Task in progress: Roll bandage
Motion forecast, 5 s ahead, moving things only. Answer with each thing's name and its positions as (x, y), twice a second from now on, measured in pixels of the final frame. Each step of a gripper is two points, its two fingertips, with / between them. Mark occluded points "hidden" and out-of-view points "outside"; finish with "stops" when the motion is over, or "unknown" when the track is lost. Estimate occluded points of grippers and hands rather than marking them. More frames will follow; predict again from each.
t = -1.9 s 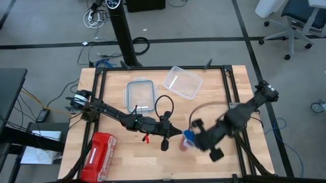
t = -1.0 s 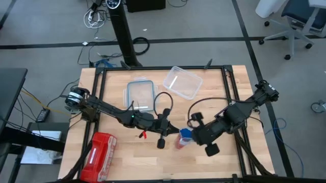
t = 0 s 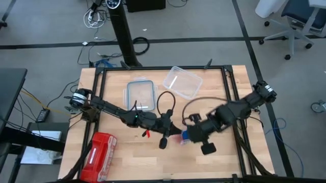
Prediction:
clear zip bag of colored bandage rolls: (183, 136) (184, 134) (183, 135) (184, 138) (185, 138) (186, 135) (186, 129) (184, 130) (183, 131) (179, 128) (180, 117)
robot's left gripper: (183, 135)/(183, 135) (183, 130)/(183, 130) (183, 132)/(183, 132) (182, 133)/(182, 133) (181, 133)/(181, 134) (180, 132)/(180, 137) (177, 125)/(178, 129) (177, 122)/(178, 126) (178, 121)/(178, 121) (179, 120)/(179, 121) (178, 128)/(178, 128)
robot's right gripper: (195, 142)/(195, 142) (195, 136)/(195, 136) (197, 138)/(197, 138) (196, 138)/(196, 138) (197, 144)/(197, 144) (195, 138)/(195, 138) (192, 131)/(192, 131) (189, 130)/(189, 130) (187, 134)/(187, 133) (187, 135)/(187, 133) (196, 125)/(196, 123)

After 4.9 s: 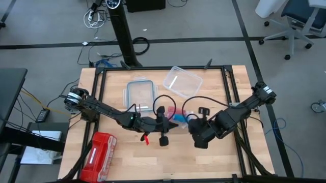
clear zip bag of colored bandage rolls: (180, 116) (179, 118) (179, 118) (178, 118) (178, 119) (178, 119) (178, 120) (178, 121) (178, 123) (181, 123) (182, 124)
robot's left gripper: (178, 126)/(178, 126) (176, 132)/(176, 133) (175, 133)/(176, 135) (175, 131)/(176, 134) (175, 131)/(175, 133) (173, 124)/(173, 127) (173, 123)/(173, 125) (174, 123)/(174, 125) (177, 125)/(177, 127) (179, 128)/(179, 131) (180, 126)/(180, 129)
robot's right gripper: (193, 129)/(193, 127) (191, 134)/(192, 132) (186, 137)/(187, 132) (184, 132)/(185, 126) (181, 132)/(184, 128) (182, 131)/(184, 128) (180, 125)/(183, 123) (181, 123)/(181, 123) (181, 129)/(181, 129) (187, 124)/(187, 124) (187, 124)/(187, 124)

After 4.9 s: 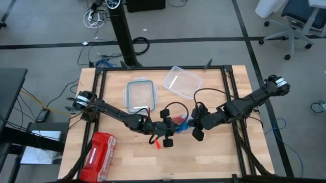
clear zip bag of colored bandage rolls: (182, 124) (183, 123) (185, 123) (186, 123) (186, 123) (186, 123) (186, 125) (185, 125) (184, 127) (191, 134) (191, 135)
robot's left gripper: (179, 126)/(180, 129) (180, 122)/(181, 129) (182, 120)/(183, 125) (184, 122)/(184, 122) (184, 123)/(184, 123) (184, 123)/(184, 123) (185, 124)/(185, 124) (187, 124)/(187, 124) (186, 125)/(186, 125) (183, 128)/(183, 129) (187, 131)/(186, 133)
robot's right gripper: (187, 124)/(187, 124) (187, 125)/(187, 125) (184, 125)/(184, 125) (184, 128)/(184, 127) (192, 132)/(192, 129) (190, 138)/(190, 134) (192, 132)/(192, 127) (192, 128)/(192, 126) (193, 127)/(193, 127) (196, 129)/(196, 129) (196, 134)/(196, 134)

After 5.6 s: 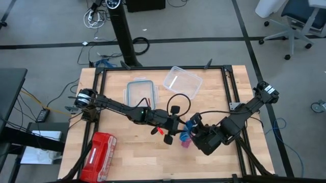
clear zip bag of colored bandage rolls: (187, 134) (186, 137) (186, 131) (186, 132) (185, 132) (183, 127) (183, 124) (183, 124) (184, 124) (185, 124) (186, 129)
robot's left gripper: (188, 125)/(186, 131) (185, 126)/(185, 128) (185, 124)/(185, 124) (185, 130)/(185, 130) (184, 129)/(184, 129) (184, 126)/(184, 126) (184, 120)/(184, 120) (184, 120)/(184, 120) (184, 121)/(184, 121) (184, 121)/(184, 121) (186, 127)/(186, 127)
robot's right gripper: (191, 130)/(191, 130) (189, 132)/(189, 132) (191, 128)/(191, 126) (198, 121)/(199, 118) (196, 120)/(197, 117) (193, 116)/(194, 114) (192, 112)/(193, 110) (188, 108)/(189, 106) (186, 112)/(186, 110) (190, 106)/(189, 103) (190, 115)/(189, 113)

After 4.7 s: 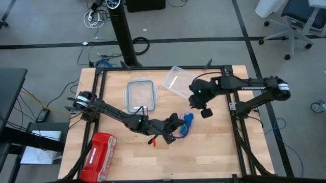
clear zip bag of colored bandage rolls: (185, 125) (186, 132) (184, 145) (186, 145) (187, 145) (188, 143) (188, 145) (188, 144) (188, 142) (187, 132) (186, 123)
robot's left gripper: (186, 123)/(186, 123) (187, 130)/(187, 130) (184, 141)/(184, 141) (183, 140)/(183, 140) (186, 138)/(186, 138) (188, 136)/(188, 136) (188, 137)/(188, 137) (189, 135)/(189, 135) (189, 134)/(189, 134) (186, 126)/(187, 129) (173, 115)/(179, 123)
robot's right gripper: (191, 108)/(190, 106) (190, 119)/(189, 118) (194, 125)/(193, 123) (199, 131)/(194, 129) (198, 134)/(192, 130) (200, 136)/(194, 132) (197, 131)/(191, 127) (197, 133)/(192, 129) (195, 132)/(194, 131) (193, 126)/(193, 126) (189, 119)/(189, 119)

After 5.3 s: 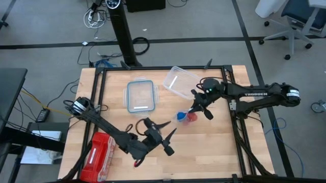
clear zip bag of colored bandage rolls: (185, 117) (191, 118) (191, 113) (194, 108) (194, 106) (194, 106) (193, 107) (193, 107) (190, 109) (187, 111) (185, 112)
robot's left gripper: (171, 121)/(176, 128) (178, 130)/(180, 135) (169, 116)/(172, 121) (176, 112)/(178, 117) (182, 107)/(183, 111) (183, 103)/(184, 108) (182, 102)/(184, 106) (183, 104)/(183, 104) (182, 108)/(182, 109) stops
robot's right gripper: (188, 113)/(188, 113) (193, 114)/(193, 114) (194, 109)/(194, 109) (195, 105)/(195, 105) (200, 102)/(200, 102) (200, 102)/(200, 102) (200, 102)/(200, 102) (199, 105)/(199, 105) (201, 105)/(201, 103) (200, 109)/(199, 107) (193, 114)/(192, 110)

